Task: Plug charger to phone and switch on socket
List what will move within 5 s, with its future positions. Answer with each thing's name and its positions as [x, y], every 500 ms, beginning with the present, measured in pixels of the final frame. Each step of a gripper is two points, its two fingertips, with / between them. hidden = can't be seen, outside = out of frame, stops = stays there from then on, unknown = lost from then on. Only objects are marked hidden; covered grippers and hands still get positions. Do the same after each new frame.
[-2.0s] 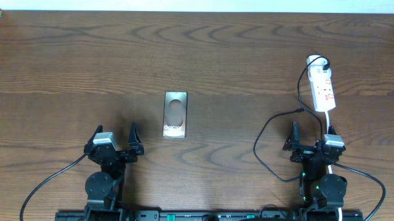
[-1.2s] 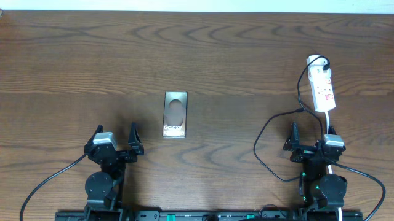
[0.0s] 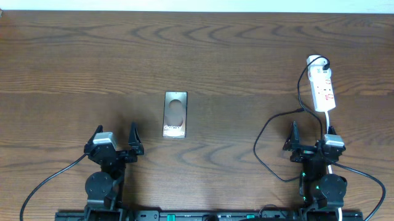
robot's left gripper: [103, 127]/[133, 125] [103, 127]/[133, 125] [104, 127]/[135, 125] [105, 111]/[137, 110] [118, 81]/[151, 82] [140, 72]/[172, 71] [147, 78]/[179, 78] [160, 102]/[189, 104] [166, 108]/[194, 109] [168, 102]/[196, 103] [162, 99]/[191, 101]

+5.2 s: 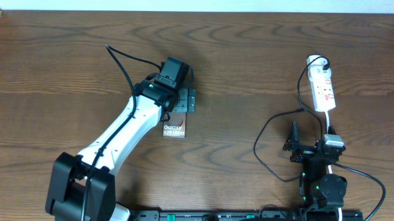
robot's left gripper: [162, 99]/[191, 100] [161, 106]/[189, 107] [162, 109]/[189, 109] [163, 113]/[189, 116] [165, 116]/[192, 118] [168, 116]/[191, 120] [169, 117]/[190, 120] [167, 121]/[188, 121] [165, 123]/[186, 120] stops

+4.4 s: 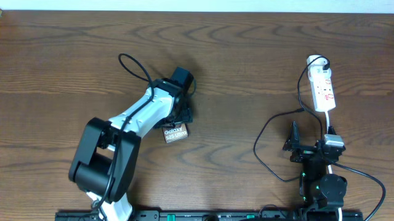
Galaxy smartphone: [171, 118] [170, 118] [170, 117] [169, 121] [168, 125] stops
robot's left gripper: [164, 122]/[185, 119] [163, 121]/[185, 118] [163, 123]/[185, 119] [161, 130]/[182, 126] [159, 129]/[186, 123] [157, 128]/[183, 122] [156, 126]/[182, 121] [157, 128]/[183, 123] [157, 130]/[184, 125] stops

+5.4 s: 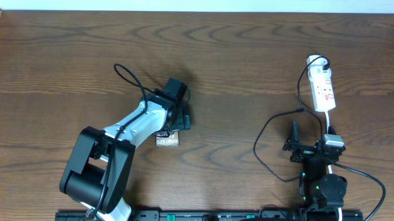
robot's left gripper: [158, 127]/[185, 124] [157, 129]/[184, 124] [158, 125]/[185, 124] [158, 122]/[185, 122] [158, 126]/[184, 124] [159, 121]/[185, 120] [159, 118]/[185, 119] [159, 117]/[185, 119] [162, 117]/[182, 119] [162, 118]/[183, 118] [165, 119]/[186, 118]

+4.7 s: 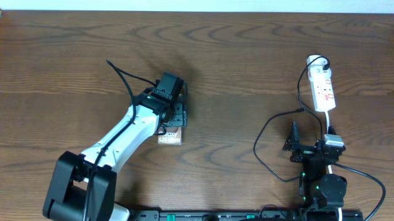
Galaxy smartphone: [171, 120] [177, 122] [184, 125] [194, 130] [201, 134] [207, 136] [211, 132] [214, 128] [216, 124] [217, 120] [219, 117]
robot's left gripper: [162, 117]/[183, 117] [168, 121]/[189, 119] [176, 124]/[196, 122] [188, 130]/[207, 126] [196, 135]/[214, 130] [204, 137]/[220, 129] [207, 132]/[219, 118] [209, 132]/[221, 115] [210, 132]/[221, 115] [211, 130]/[222, 114] [213, 123]/[224, 107]

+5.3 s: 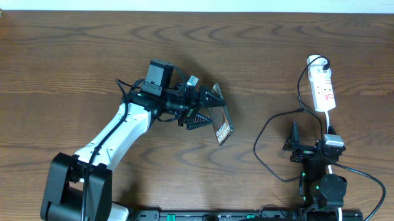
robot's right gripper: [294, 123]/[328, 127] [293, 123]/[327, 127] [281, 124]/[299, 127] [275, 127]/[296, 127] [282, 136]/[313, 134] [266, 136]/[293, 128] [257, 140]/[280, 126] [250, 138]/[272, 122] [224, 133]/[248, 117] [211, 117]/[233, 107] [212, 116]/[224, 110]

